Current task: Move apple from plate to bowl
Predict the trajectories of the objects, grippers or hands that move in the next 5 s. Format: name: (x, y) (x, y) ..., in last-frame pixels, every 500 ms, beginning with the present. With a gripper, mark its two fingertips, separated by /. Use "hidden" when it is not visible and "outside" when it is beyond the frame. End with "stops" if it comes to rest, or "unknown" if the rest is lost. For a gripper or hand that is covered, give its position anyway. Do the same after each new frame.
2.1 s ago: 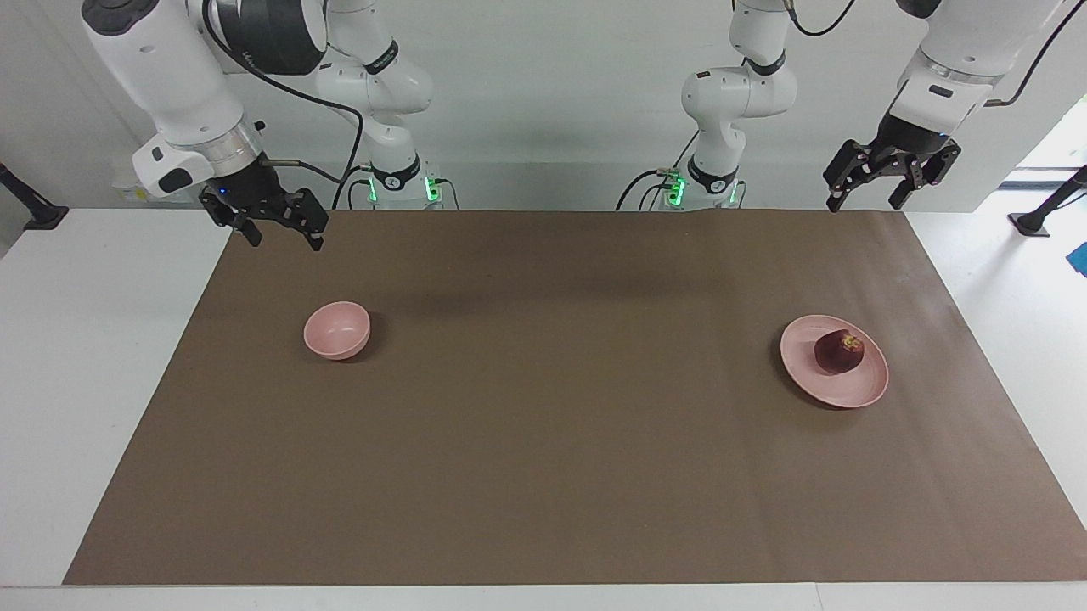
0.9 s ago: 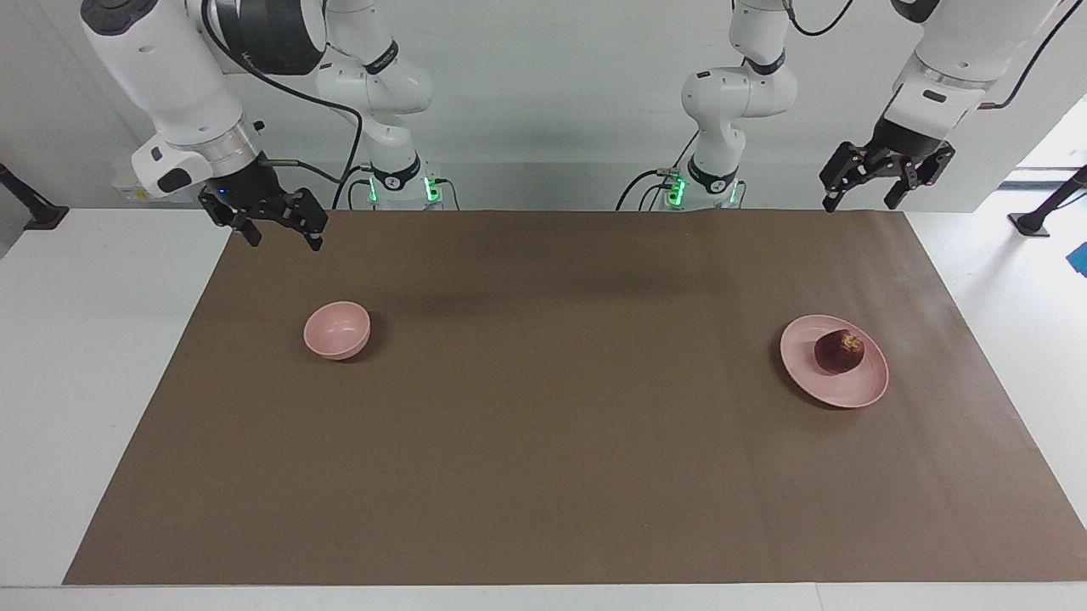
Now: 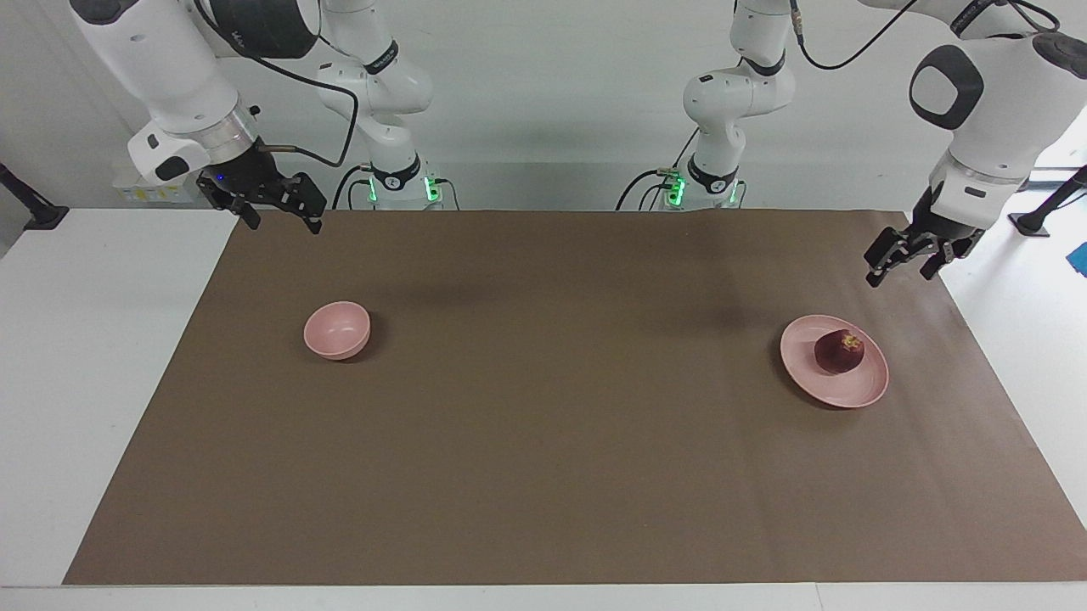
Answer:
dark red apple: (839, 351) (839, 351) (839, 351) (839, 351) (839, 351) (842, 351) (834, 342) (820, 328) (768, 300) (699, 278) (680, 264)
robot's left gripper: (876, 283)/(927, 276) (857, 328)/(902, 322) (834, 354)/(877, 348) (825, 358)/(867, 352) (823, 360)/(865, 354) (828, 361)/(860, 357) (830, 359)/(862, 356) (808, 334)/(836, 335) (756, 303)/(775, 311) (689, 276)/(705, 292) (672, 263)/(684, 281)
robot's right gripper: (258, 224)/(315, 228) (256, 223)/(314, 227) (256, 223)/(314, 227) (256, 223)/(314, 227) (256, 223)/(314, 227) (258, 223)/(316, 227) (284, 237)/(340, 238) (353, 252)/(402, 244) (431, 251)/(477, 246) (513, 230)/(552, 241) (563, 203)/(592, 231)

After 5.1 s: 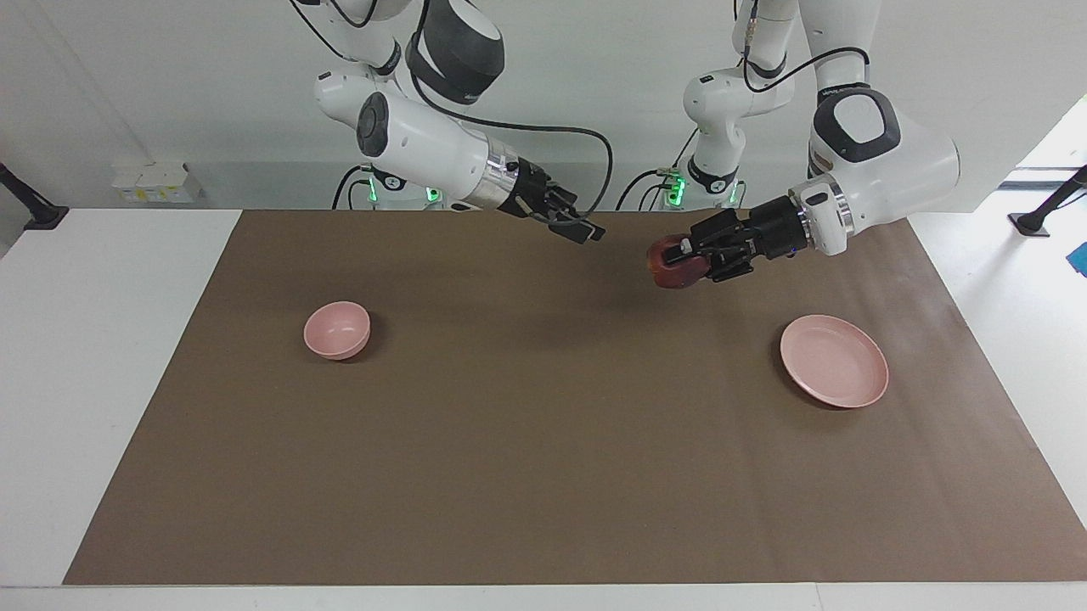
dark red apple: (676, 261) (655, 234) (641, 226) (631, 231) (630, 234) (630, 234) (630, 234) (578, 247) (489, 278) (394, 300) (333, 300)
robot's left gripper: (667, 258)/(678, 277) (646, 229)/(657, 251) (632, 221)/(644, 243) (623, 227)/(636, 249) (614, 230)/(629, 253) (615, 230)/(630, 253) (615, 224)/(630, 249) (622, 216)/(641, 245) (683, 246)/(724, 263) (758, 252)/(812, 255) (793, 231)/(852, 231)
robot's right gripper: (577, 200)/(602, 231) (601, 199)/(614, 240) (598, 222)/(601, 267) (605, 221)/(610, 266) (618, 215)/(624, 257) (621, 220)/(626, 254) (621, 218)/(627, 252) (565, 234)/(572, 270) (477, 267)/(488, 300) (378, 292)/(396, 320) (309, 290)/(330, 315)

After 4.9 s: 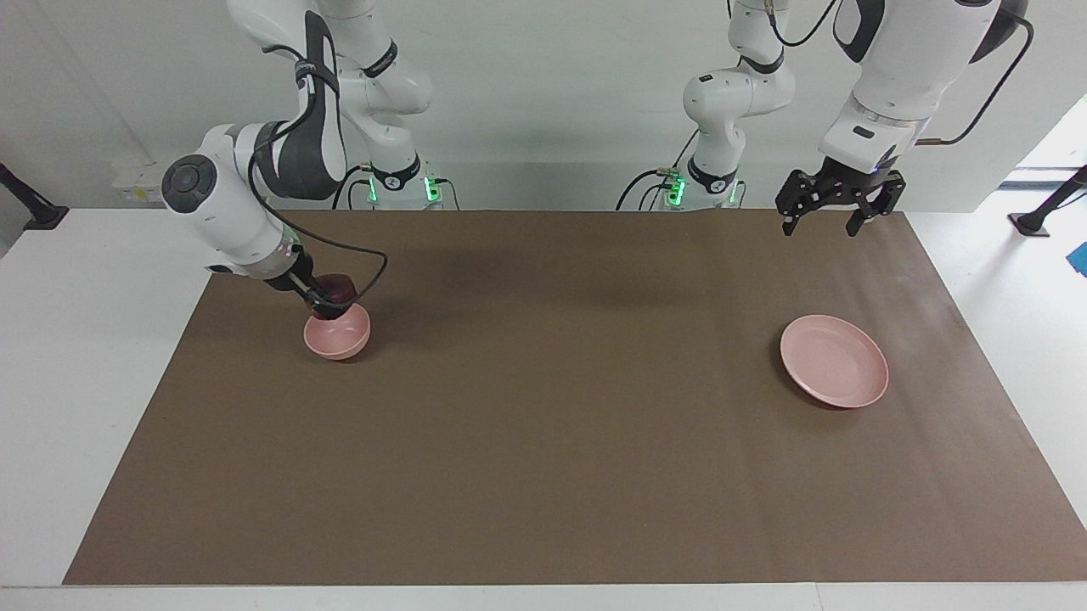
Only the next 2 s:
dark red apple: (333, 295) (334, 314) (335, 329) stops
robot's left gripper: (789, 231)/(848, 231) (814, 235)/(872, 235) (816, 221)/(875, 222) (816, 212)/(875, 213) (817, 211)/(876, 212)
robot's right gripper: (317, 290)/(339, 314) (317, 306)/(337, 329) (294, 302)/(324, 330) (238, 310)/(290, 322) (232, 262)/(292, 267)

